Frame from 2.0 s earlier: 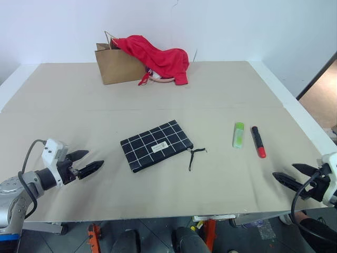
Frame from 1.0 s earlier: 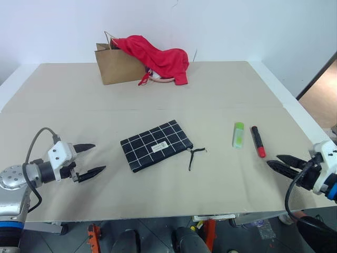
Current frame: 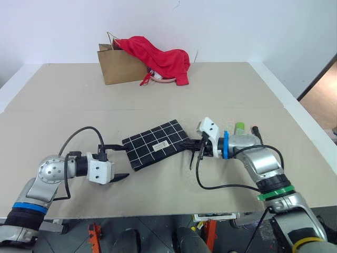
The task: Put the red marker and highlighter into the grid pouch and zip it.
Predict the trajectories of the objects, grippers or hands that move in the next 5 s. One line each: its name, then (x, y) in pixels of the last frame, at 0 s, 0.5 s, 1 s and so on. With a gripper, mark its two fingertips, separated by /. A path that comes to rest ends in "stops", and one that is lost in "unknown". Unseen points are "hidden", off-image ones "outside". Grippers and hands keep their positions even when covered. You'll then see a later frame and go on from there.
black grid pouch: (156, 146) (156, 146) (156, 146) (156, 146) (157, 145) (156, 141) (151, 136) (125, 123) (144, 125) (151, 123) (150, 123)
left gripper: (130, 148)/(130, 174) (138, 140)/(141, 166) (145, 141)/(149, 162) (148, 146)/(151, 161) (153, 153)/(155, 158) (155, 152)/(156, 154) (146, 144)/(147, 147) (119, 133)/(120, 135) (137, 135)/(138, 138) (142, 132)/(143, 135) (141, 132)/(142, 135)
right gripper: (179, 146)/(181, 143) (179, 144)/(181, 141) (179, 143)/(180, 141) (178, 143)/(180, 141) (178, 143)/(180, 141) (176, 142)/(181, 135) (192, 115)/(204, 103) (182, 130)/(195, 119) (167, 125)/(181, 115) (165, 128)/(178, 119) (167, 126)/(169, 124)

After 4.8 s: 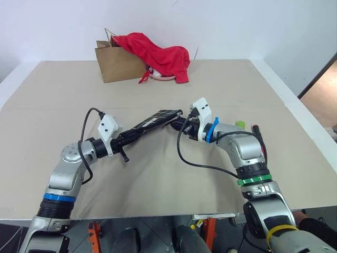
black grid pouch: (151, 123) (150, 123) (150, 123) (150, 123) (150, 124) (152, 125) (153, 125) (155, 125) (157, 124) stops
right gripper: (170, 123)/(172, 121) (162, 130)/(165, 128) (172, 137)/(181, 127) (173, 126)/(177, 122) (166, 128)/(168, 126) (148, 135)/(150, 133) (140, 142)/(145, 134) (176, 137)/(185, 128) (246, 132)/(256, 128) (250, 139)/(264, 136) (255, 140)/(261, 138)

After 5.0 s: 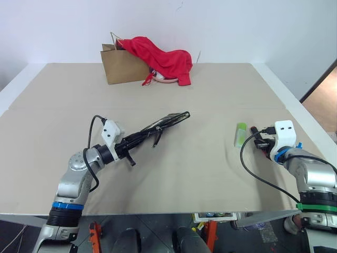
black grid pouch: (158, 125) (160, 129) (161, 131) (161, 133) (158, 135) (154, 136) (153, 134) (155, 132) stops
red and black marker: (261, 142) (233, 115) (216, 123) (209, 128) (187, 136) hidden hidden hidden (166, 129) stops
left gripper: (145, 136)/(146, 139) (144, 137)/(145, 140) (144, 139)/(145, 142) (144, 142)/(145, 144) (143, 145)/(144, 148) (142, 144)/(143, 147) (141, 143)/(142, 146) (141, 140)/(142, 143) stops
right gripper: (255, 140)/(261, 138) (226, 118)/(232, 112) (210, 128)/(213, 120) (203, 132)/(203, 124) (181, 140)/(180, 133) (160, 143)/(159, 136) (159, 143)/(158, 133) (202, 134)/(209, 126) (229, 133)/(240, 127) (231, 139)/(242, 136) (232, 135)/(243, 133)

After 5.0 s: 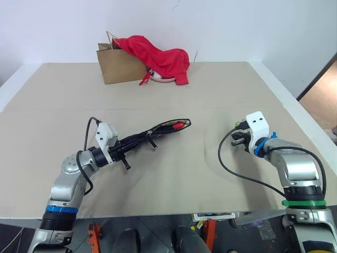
green highlighter: (239, 134) (240, 135) (240, 135) (230, 120) (214, 115) (195, 123) (190, 128) (173, 133) (164, 132) (165, 129) (168, 128)
right gripper: (232, 135)/(243, 133) (230, 131)/(249, 129) (224, 136)/(244, 134) (222, 124)/(235, 119) (211, 121)/(217, 112) (193, 130)/(194, 117) (189, 134)/(189, 122) (169, 140)/(167, 128) (157, 145)/(153, 125) (169, 131)/(168, 102) (166, 141)/(170, 118)

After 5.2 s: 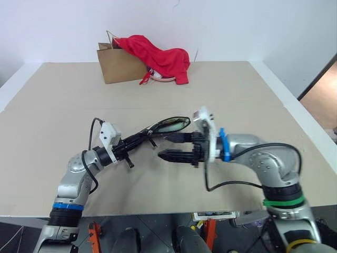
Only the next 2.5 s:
black grid pouch: (157, 129) (158, 127) (158, 127) (159, 129) (164, 135) (170, 145)
left gripper: (143, 138)/(144, 140) (145, 136)/(146, 138) (146, 135)/(147, 138) (145, 137)/(146, 139) (149, 143)/(150, 146) (155, 154)/(155, 157)
right gripper: (157, 154)/(163, 138) (143, 147)/(151, 134) (146, 139)/(149, 135) (175, 132)/(177, 130) (204, 136)/(209, 131) (221, 154)/(230, 142)

